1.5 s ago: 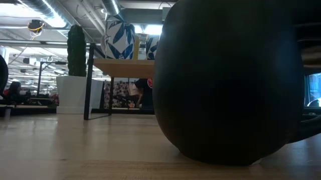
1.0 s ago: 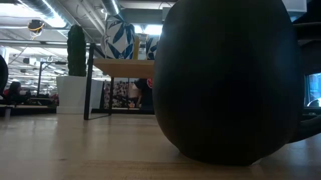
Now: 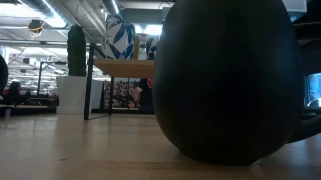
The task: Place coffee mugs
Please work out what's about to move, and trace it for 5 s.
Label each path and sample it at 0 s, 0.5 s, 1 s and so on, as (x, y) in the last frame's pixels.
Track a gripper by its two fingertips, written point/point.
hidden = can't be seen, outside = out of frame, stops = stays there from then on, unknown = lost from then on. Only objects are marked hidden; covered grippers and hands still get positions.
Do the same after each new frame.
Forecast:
black mug: hidden hidden hidden hidden (175, 40) (167, 40) stops

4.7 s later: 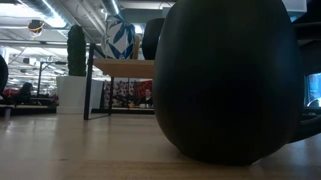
black mug: (233, 76) (232, 69) (232, 63) (232, 56) (216, 29) (201, 1) (203, 15) (210, 32) (209, 42) (207, 45) (205, 48)
right gripper: outside outside outside outside outside outside outside (206, 21)/(213, 21) (204, 31)/(211, 31) (201, 34)/(210, 34) (198, 38)/(208, 38)

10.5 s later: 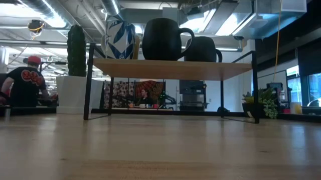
black mug: hidden hidden hidden (117, 1) hidden hidden (199, 2) (213, 7) (219, 7) (222, 6) (224, 5)

